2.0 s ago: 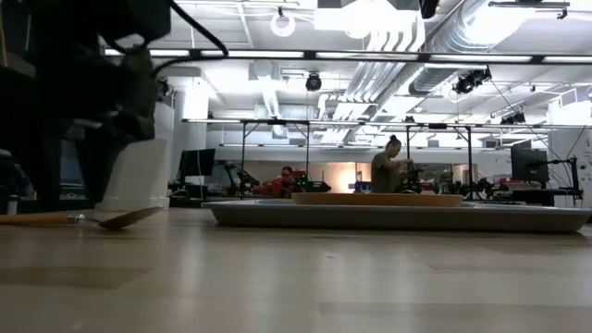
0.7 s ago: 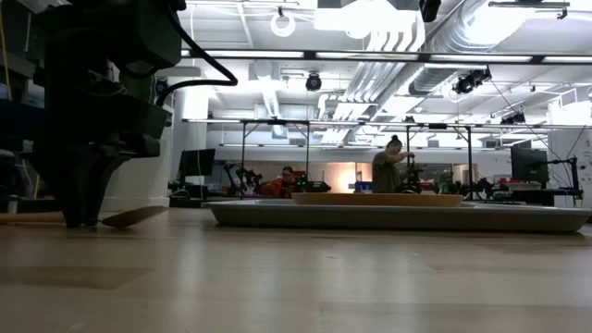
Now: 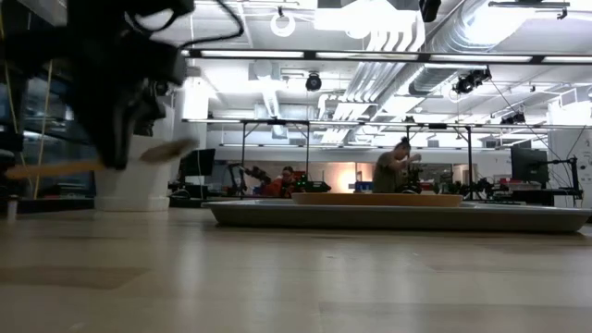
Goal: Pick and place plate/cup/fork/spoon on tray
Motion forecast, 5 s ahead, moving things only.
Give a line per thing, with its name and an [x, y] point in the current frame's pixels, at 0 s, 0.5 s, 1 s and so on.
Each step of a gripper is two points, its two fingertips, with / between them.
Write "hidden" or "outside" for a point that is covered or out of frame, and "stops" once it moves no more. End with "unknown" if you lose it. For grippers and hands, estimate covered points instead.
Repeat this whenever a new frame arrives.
spoon with orange handle: [102, 161] [217, 112] [250, 137] [261, 180] [255, 194] [253, 202] hidden hidden hidden hidden hidden
robot's left gripper: [133, 164]/[132, 164] [254, 99]/[255, 98] [282, 139]/[284, 139] [268, 189]/[269, 189] [252, 200]/[254, 200] [254, 206]/[255, 206] [249, 207]/[259, 205] [253, 182]/[266, 178] [273, 35]/[280, 19] outside outside

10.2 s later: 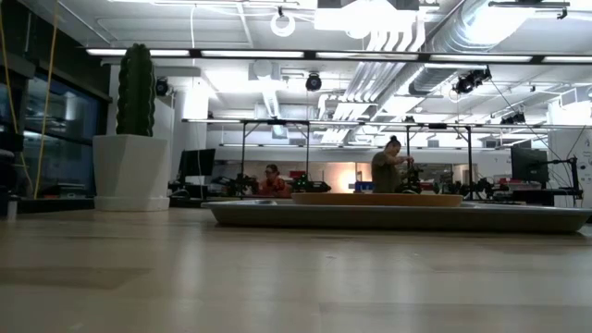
fork with pink handle: hidden hidden hidden hidden hidden hidden [395, 34] [359, 29] hidden hidden hidden
robot's right gripper: outside outside outside outside outside outside [375, 22]/[375, 29] [350, 17]/[350, 22] outside stops

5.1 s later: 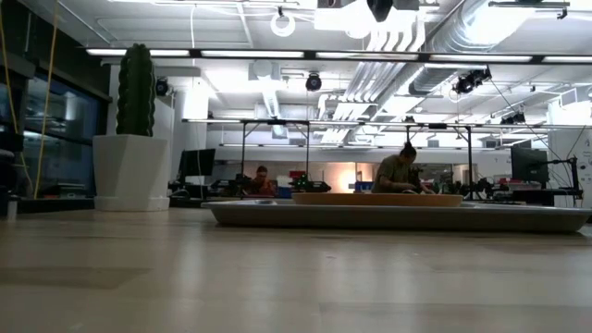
fork with pink handle: hidden hidden [261, 94] [270, 160] [286, 190] [286, 196] [278, 200] [271, 203] stops
robot's right gripper: outside outside [265, 60]/[266, 65] [264, 173]/[268, 175] [285, 191]/[289, 193] [287, 192]/[292, 194] [273, 194]/[282, 198] [268, 198]/[275, 202] [264, 184]/[266, 185] [257, 199]/[257, 199] [260, 209]/[260, 209]

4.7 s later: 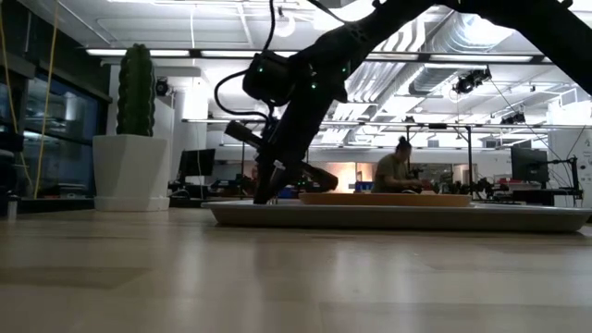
fork with pink handle: [271, 203] [271, 203] [271, 203] [271, 203] [271, 203] [272, 203] [278, 204] [283, 204] stops
robot's right gripper: [256, 206]/[256, 206] [261, 209]/[261, 209] [257, 208]/[257, 208] [259, 192]/[259, 192] [266, 198]/[266, 198] [264, 204]/[264, 204] [270, 208]/[270, 208] [276, 206]/[276, 206] [288, 163]/[288, 163] [359, 124]/[359, 124] outside

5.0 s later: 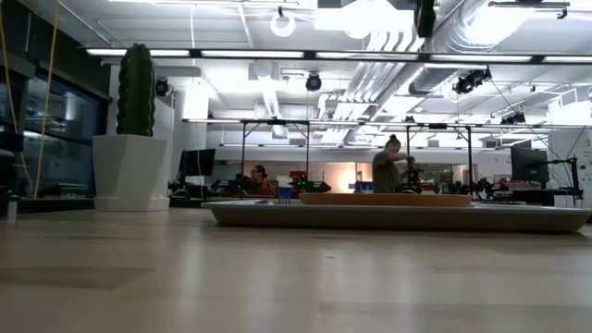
orange cup: hidden hidden hidden hidden hidden hidden hidden hidden [9, 6] [172, 8] [270, 17]
robot's left gripper: outside outside outside outside outside outside outside outside outside outside [268, 49]/[268, 49]

